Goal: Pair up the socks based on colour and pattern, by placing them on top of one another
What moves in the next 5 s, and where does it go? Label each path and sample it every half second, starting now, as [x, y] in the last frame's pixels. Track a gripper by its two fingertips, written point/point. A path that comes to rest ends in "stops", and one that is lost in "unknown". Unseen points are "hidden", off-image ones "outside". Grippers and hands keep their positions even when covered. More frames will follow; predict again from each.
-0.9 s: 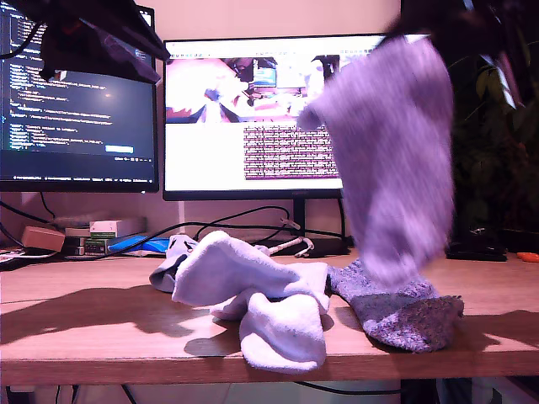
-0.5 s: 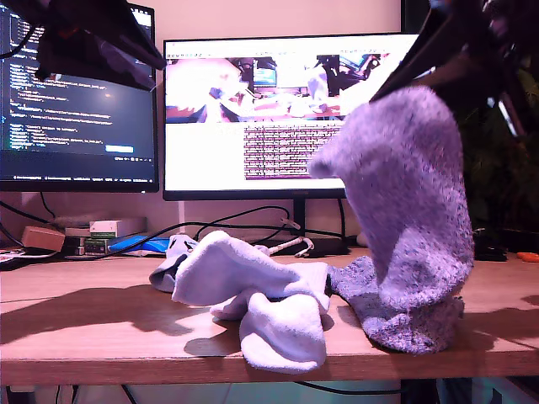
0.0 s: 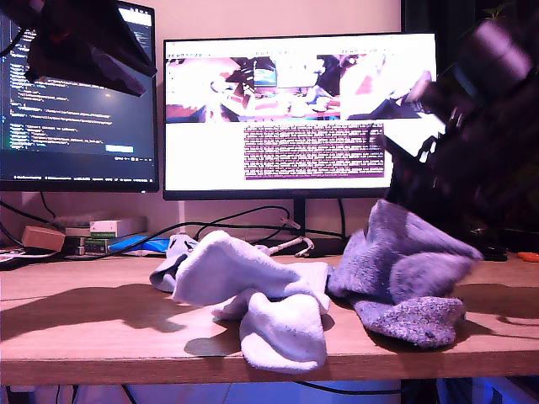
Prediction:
speckled purple sock: [402, 255] [399, 254] [405, 256] [408, 255] [408, 255] [392, 261] [384, 247] [387, 261] [409, 277] [414, 279] [414, 279]
left gripper: [154, 75]/[142, 93] [152, 77]/[140, 97] [152, 77]/[140, 97] [152, 77]/[140, 97] [152, 77]/[140, 97] [151, 77]/[139, 98] [151, 77]/[139, 98] [151, 77]/[139, 98] [151, 77]/[139, 98] [147, 85]/[140, 95] [138, 104]/[134, 108]
right gripper: [384, 206]/[392, 210] [383, 204]/[392, 206] [399, 200]/[419, 208] [415, 176]/[449, 178] [435, 202]/[476, 215] [407, 243]/[441, 250] [387, 221]/[406, 225] [399, 235]/[413, 242] [449, 262]/[488, 276] [439, 169]/[470, 176] [407, 100]/[416, 103]

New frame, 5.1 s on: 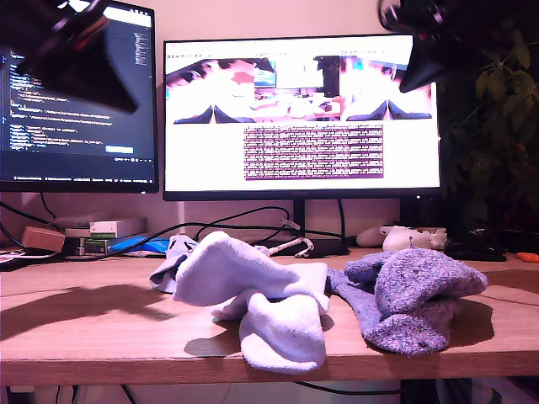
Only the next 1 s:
left gripper: [136, 108]/[133, 112] [74, 74]/[72, 79] [22, 24]/[19, 29]

